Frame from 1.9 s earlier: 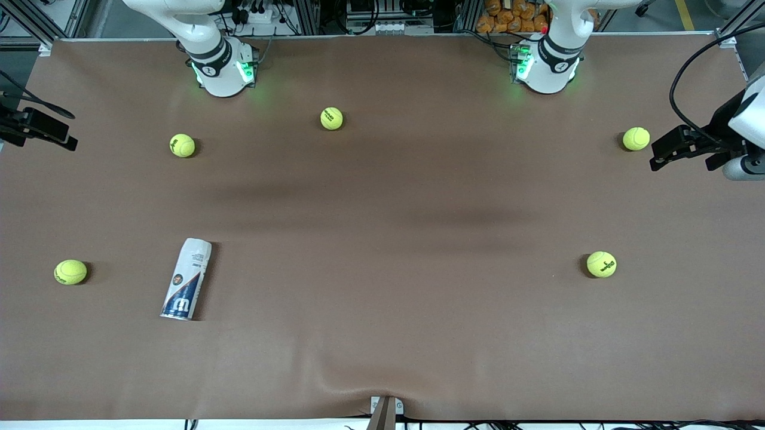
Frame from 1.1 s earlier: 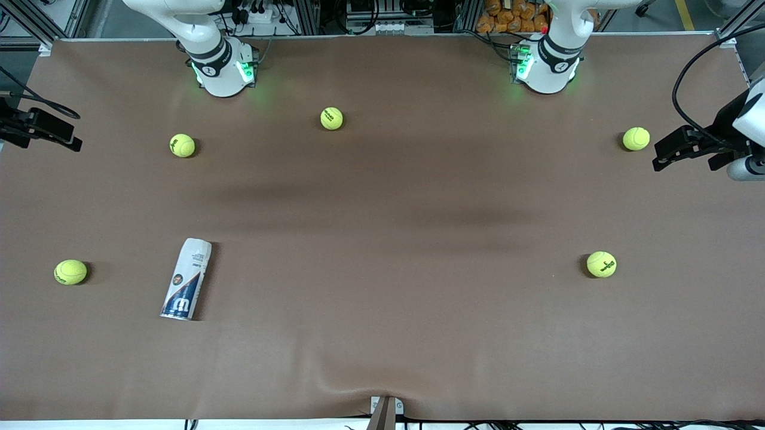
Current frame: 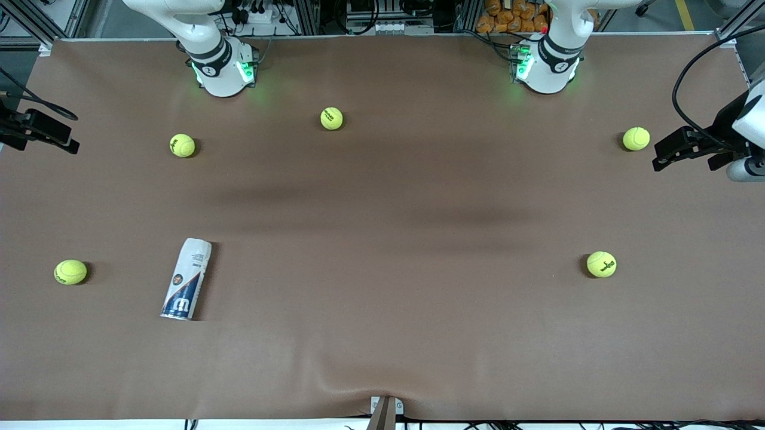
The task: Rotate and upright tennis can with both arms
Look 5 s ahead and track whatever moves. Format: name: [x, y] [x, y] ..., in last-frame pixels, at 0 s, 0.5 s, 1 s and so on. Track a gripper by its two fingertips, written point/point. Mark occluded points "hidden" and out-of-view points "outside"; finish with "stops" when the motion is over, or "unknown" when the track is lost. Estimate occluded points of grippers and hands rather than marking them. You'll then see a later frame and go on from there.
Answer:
white and blue tennis can: [186, 278] [186, 278] [186, 278] [186, 278] [186, 278] [186, 278] [186, 278] [186, 278] [179, 287] [221, 287] [275, 286]
robot's right gripper: [27, 146]/[76, 149] [27, 146]/[76, 149] [20, 146]/[70, 147] [10, 149]/[62, 149] [78, 223]/[120, 223] [133, 276]/[167, 277] [162, 277]/[193, 278] [175, 272]/[205, 273] [178, 280]/[195, 280] [181, 296]/[199, 292] [248, 288]/[265, 278]

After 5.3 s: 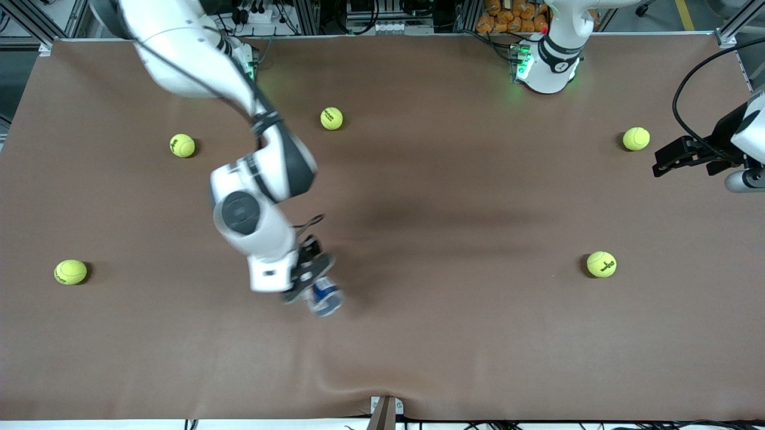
white and blue tennis can: [310, 284] [372, 241] [400, 215] [400, 219] [400, 223] [401, 217] [401, 208] [402, 200] [402, 204] stops
robot's left gripper: [657, 173]/[706, 171] [656, 173]/[706, 171] [655, 174]/[704, 172] [655, 174]/[704, 172] [644, 179]/[692, 178] [595, 194]/[627, 196] [551, 222]/[567, 221] [495, 220]/[509, 217] [462, 212]/[478, 216] [457, 209]/[467, 213] [440, 210]/[449, 215]
robot's right gripper: [295, 279]/[309, 266] [361, 249]/[369, 234] [394, 226]/[396, 211] [393, 233]/[395, 211] [395, 235]/[398, 209] [388, 222]/[396, 194] [321, 250]/[345, 222] [223, 241]/[265, 222] [102, 208]/[150, 202] [11, 149]/[60, 152] outside/[48, 125]

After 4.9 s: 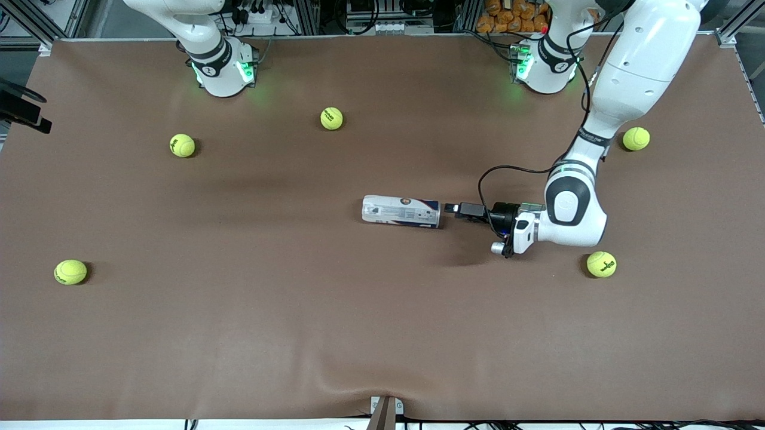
white and blue tennis can: [402, 211] [401, 207] [401, 209] [401, 210] [400, 210] [386, 202] [392, 202] stops
robot's left gripper: [444, 208]/[454, 214] [426, 212]/[436, 217] [422, 212]/[428, 215] [423, 216]/[424, 217] [410, 212]/[412, 212] [383, 201]/[385, 201] [387, 196]/[388, 196] [379, 195]/[381, 194] [380, 197]/[382, 196] [374, 199]/[386, 195] [365, 201]/[391, 192]
robot's right gripper: outside/[48, 128] outside/[51, 117] [2, 115]/[53, 118] [18, 137]/[68, 139] [26, 153]/[75, 155] [25, 152]/[73, 154] [16, 151]/[64, 154] [14, 150]/[63, 154] [21, 151]/[70, 153] stops

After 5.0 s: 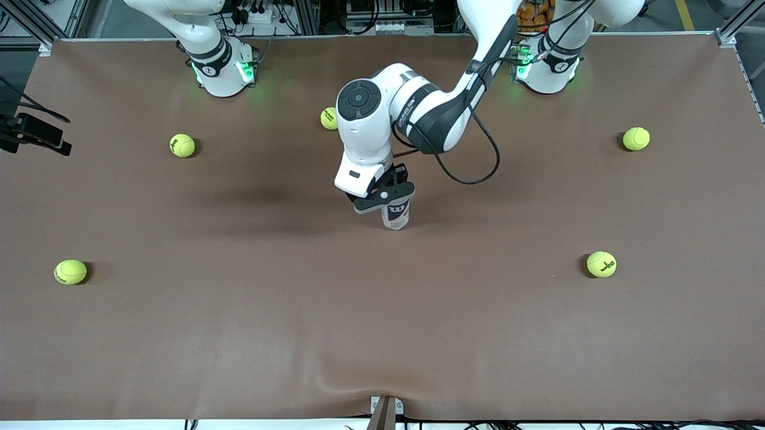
robot's left gripper: [365, 201]/[391, 193] [360, 189]/[396, 178] [405, 194]/[446, 182] [495, 206]/[540, 195] [584, 221]/[634, 216] [654, 214]/[707, 214] [664, 181]/[717, 183] [658, 154]/[710, 155] [660, 155]/[713, 157] [666, 152]/[720, 155] [667, 152]/[721, 155]

